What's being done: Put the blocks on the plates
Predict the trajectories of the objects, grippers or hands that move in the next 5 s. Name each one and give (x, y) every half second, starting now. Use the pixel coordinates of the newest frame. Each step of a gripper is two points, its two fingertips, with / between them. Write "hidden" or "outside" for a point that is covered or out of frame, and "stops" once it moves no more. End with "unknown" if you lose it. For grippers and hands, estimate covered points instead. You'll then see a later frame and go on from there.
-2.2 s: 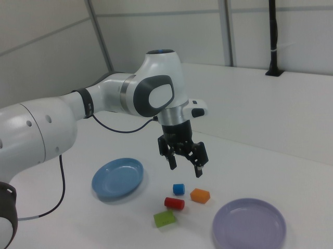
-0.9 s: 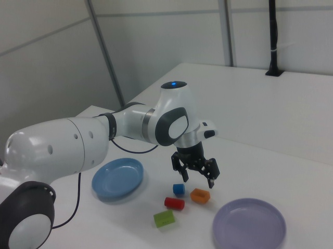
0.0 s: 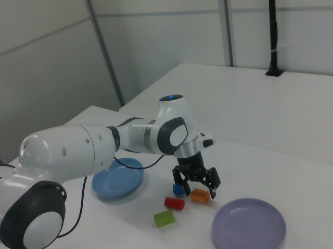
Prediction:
orange block: (200, 196) (200, 196) (189, 184) (169, 161) (148, 168) (126, 174) stops
green block: (164, 218) (164, 218) (164, 218) (164, 218) (164, 218) (164, 218) (164, 218) (164, 218) (164, 218) (164, 218) (162, 208)
gripper: (213, 197)/(190, 194) (208, 202)/(195, 201) (209, 196)/(195, 195) (178, 166)/(165, 165) (141, 170)/(129, 170) (132, 176)/(119, 176) (135, 172)/(115, 174) (156, 180)/(137, 178) (169, 206)/(159, 198) (172, 221)/(162, 211) (169, 225)/(162, 218)

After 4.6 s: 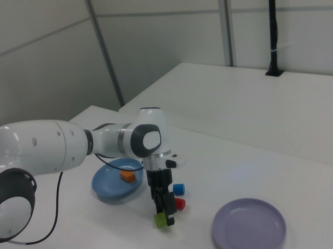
green block: (164, 218) (161, 205) (158, 192) (149, 178) (119, 166) (117, 173) (115, 180) (113, 186) stops
gripper: (171, 224)/(161, 214) (169, 224)/(163, 219) (169, 207)/(165, 204) (154, 180)/(149, 177) (123, 168)/(117, 166) (114, 182)/(108, 181) (116, 183)/(107, 182) (125, 176)/(110, 174) (170, 174)/(149, 174) (186, 180)/(163, 180) (186, 189)/(166, 188)

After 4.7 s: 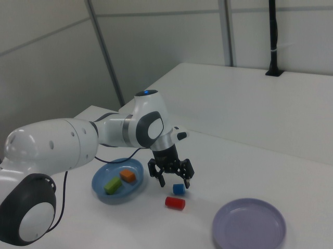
blue block: (179, 189) (179, 187) (179, 185) (200, 193) (237, 208) (238, 219) (239, 222) (240, 222) stops
gripper: (187, 187)/(165, 186) (184, 191)/(168, 190) (182, 191)/(172, 190) (201, 182)/(191, 180) (243, 214)/(233, 209) (244, 227)/(233, 221) (250, 224)/(228, 213) (228, 203)/(201, 197) (190, 188)/(164, 187) (184, 196)/(159, 195) (185, 203)/(161, 199)

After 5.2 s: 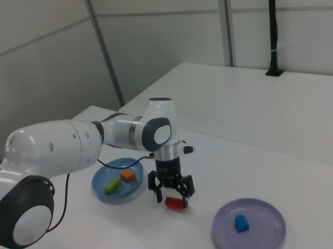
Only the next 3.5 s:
blue block: (241, 223) (241, 223) (241, 223) (239, 224) (227, 229) (224, 231) (226, 233) (227, 234)
red cylinder block: (175, 203) (176, 203) (180, 199) (205, 193) (244, 214) (258, 222) (259, 224) (260, 225)
gripper: (185, 206)/(161, 202) (184, 209)/(166, 206) (185, 205)/(169, 202) (215, 200)/(198, 195) (265, 226)/(247, 216) (268, 234)/(250, 223) (272, 223)/(246, 209) (233, 187)/(208, 177)

